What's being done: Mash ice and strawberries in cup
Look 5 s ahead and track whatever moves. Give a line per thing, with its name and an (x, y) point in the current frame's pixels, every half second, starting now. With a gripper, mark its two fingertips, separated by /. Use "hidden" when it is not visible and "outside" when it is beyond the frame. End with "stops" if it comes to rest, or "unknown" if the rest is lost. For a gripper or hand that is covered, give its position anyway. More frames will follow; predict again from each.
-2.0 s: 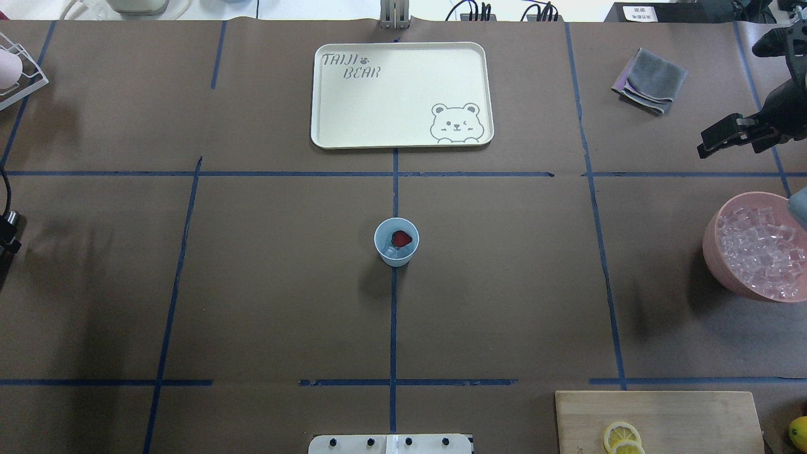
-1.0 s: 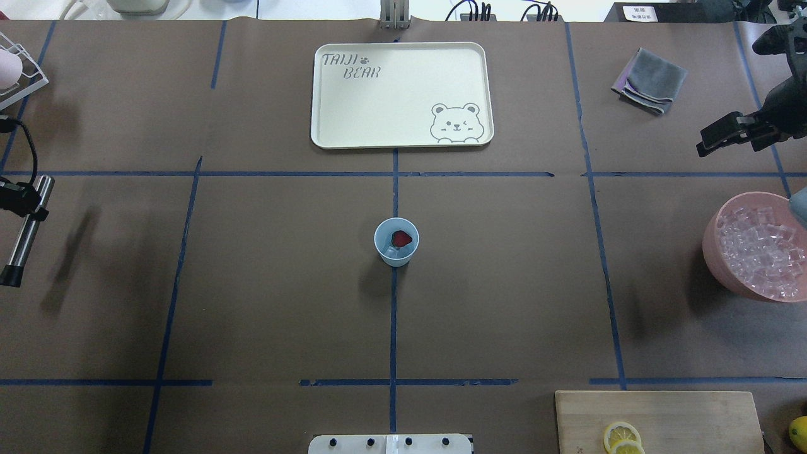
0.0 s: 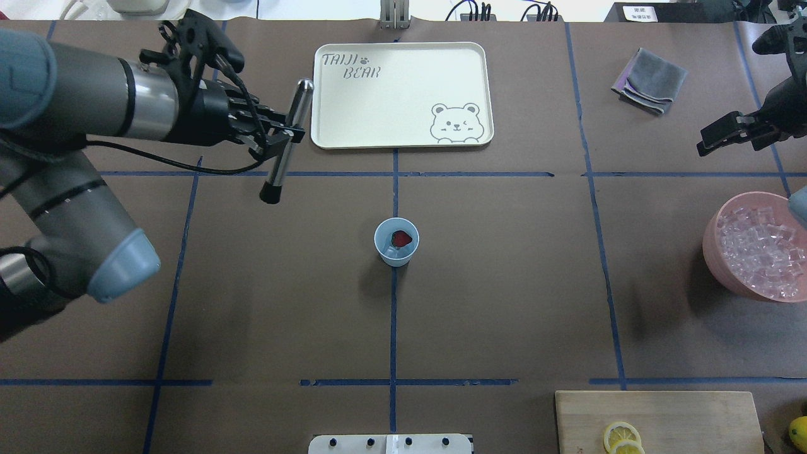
steel muddler with black tip: (286, 141) (325, 158) (363, 175) (398, 192) (400, 208) (403, 220) (403, 222) (404, 221) (408, 207) (389, 169) (334, 152)
robot's left gripper: (287, 127)/(296, 139) (381, 150)/(392, 162) (399, 162)/(411, 174) (401, 179)/(412, 191) (404, 194)/(416, 206) (404, 203)/(415, 216) (404, 206)/(415, 219) (406, 205)/(417, 218) (409, 183)/(421, 196) (394, 148)/(406, 161) (345, 132)/(358, 143)

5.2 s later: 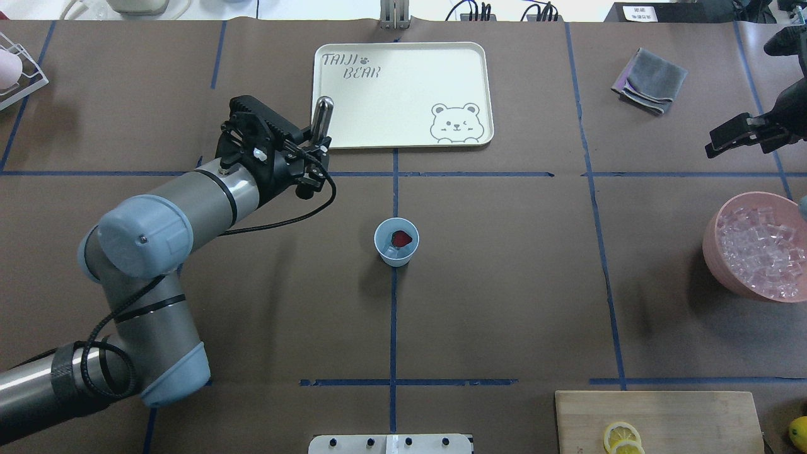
steel muddler with black tip: (315, 146) (234, 140) (122, 159) (75, 191) (28, 223) (0, 242) stops
robot's left gripper: (315, 132)/(328, 141) (203, 123)/(217, 130) (71, 168)/(86, 172) (1, 227)/(17, 228) outside outside/(6, 243) outside/(7, 242) outside/(4, 243) outside/(4, 243) outside/(6, 243) outside/(14, 241)

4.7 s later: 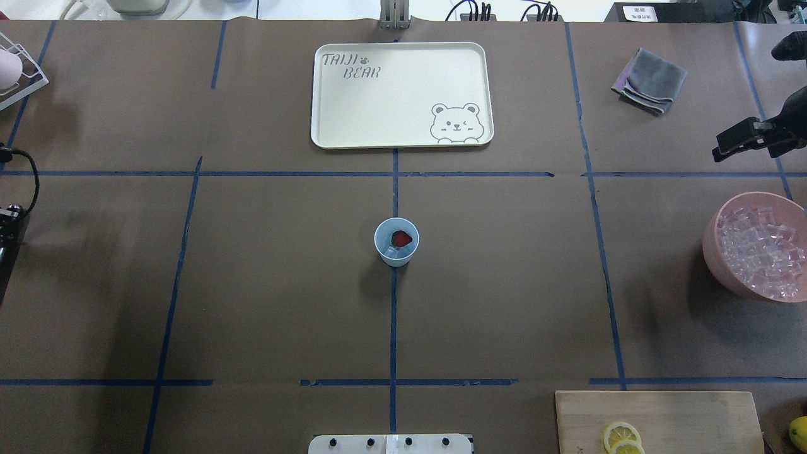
robot's left gripper: outside/(9, 242) outside/(17, 240) outside/(17, 218) outside outside outside outside outside outside outside outside
robot's right gripper: (716, 157)/(768, 153) (716, 156)/(768, 152) (715, 156)/(768, 151) (727, 155)/(780, 151) outside outside outside outside outside outside outside

